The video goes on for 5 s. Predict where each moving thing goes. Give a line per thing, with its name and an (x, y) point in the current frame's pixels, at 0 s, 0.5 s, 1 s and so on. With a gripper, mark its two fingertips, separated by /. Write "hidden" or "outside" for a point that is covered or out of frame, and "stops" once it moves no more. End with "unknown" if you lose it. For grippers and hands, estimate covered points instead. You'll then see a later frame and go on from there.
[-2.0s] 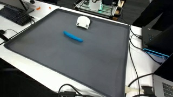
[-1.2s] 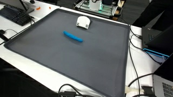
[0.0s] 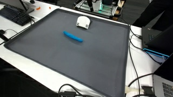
white dough scraper: (83, 22) (83, 22) (83, 22) (83, 22) (83, 22) (83, 22) (83, 22) (82, 22) (82, 22) (81, 20) (80, 15)
gripper: (91, 7)/(92, 11) (89, 13)/(89, 18) (87, 16)/(86, 21) (85, 18)/(84, 23) (84, 18)/(83, 23) (84, 19)/(82, 23) (84, 21)/(81, 25) (83, 24)/(82, 25) (82, 25)/(82, 25) (81, 23)/(81, 23) (81, 17)/(81, 18)

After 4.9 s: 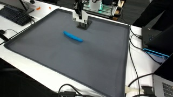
white dough scraper: (80, 16) (81, 13) (81, 16) (80, 19) (80, 23) (79, 26) (79, 30) (79, 33) (77, 35) (75, 38) (75, 38)
gripper: (81, 19)/(81, 19) (82, 16)/(82, 16) (80, 19)/(80, 19) (80, 24)/(81, 24) (80, 24)/(81, 25) (81, 24)/(81, 25) (83, 29)/(83, 29) (79, 34)/(80, 34) (77, 36)/(78, 37) (76, 38)/(77, 38) (76, 38)/(77, 38)

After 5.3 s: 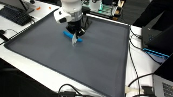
white dough scraper: (75, 38) (76, 38) (76, 38) (80, 37) (80, 35) (75, 32) (74, 33) (73, 34) (73, 35) stops
gripper: (76, 38)/(77, 38) (77, 38)/(77, 38) (78, 38)/(78, 38) (81, 38)/(82, 38) (81, 35)/(82, 35) (76, 32)/(76, 32) (75, 33)/(75, 33) (74, 34)/(74, 34) (74, 35)/(74, 35) (74, 36)/(75, 36) (75, 36)/(75, 36)

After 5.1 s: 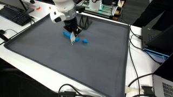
white dough scraper: (74, 37) (74, 35) (74, 34) (73, 33) (69, 31) (69, 32) (69, 33) (69, 34) stops
gripper: (75, 36)/(76, 36) (77, 37)/(77, 37) (78, 35)/(78, 36) (74, 33)/(75, 33) (70, 31)/(71, 31) (70, 32)/(70, 32) (70, 33)/(70, 33) (70, 34)/(71, 34) (71, 35)/(71, 35) stops

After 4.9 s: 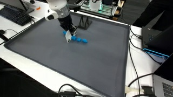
white dough scraper: (70, 35) (68, 32) (65, 30) (64, 29) (65, 30) (66, 31) (67, 32) (66, 31) (64, 29) (66, 23) (72, 21)
gripper: (72, 35)/(72, 35) (69, 33)/(70, 33) (66, 30)/(66, 30) (66, 29)/(66, 30) (67, 31)/(67, 31) (67, 32)/(68, 32) (68, 32)/(68, 32) (68, 32)/(68, 33) (66, 31)/(67, 31) (67, 25)/(68, 25) (75, 21)/(75, 21)

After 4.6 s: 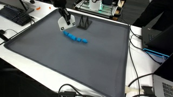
white dough scraper: (67, 22) (73, 20) (79, 19) (81, 21) (81, 21) (81, 21) (81, 21) (82, 22) stops
gripper: (69, 24)/(69, 24) (76, 21)/(76, 21) (80, 21)/(80, 21) (82, 23)/(82, 23) (82, 23)/(82, 23) (82, 23)/(82, 23) (82, 23)/(82, 23) (83, 24)/(83, 24) (83, 24)/(83, 24) (83, 24)/(83, 25) (84, 22)/(82, 25)

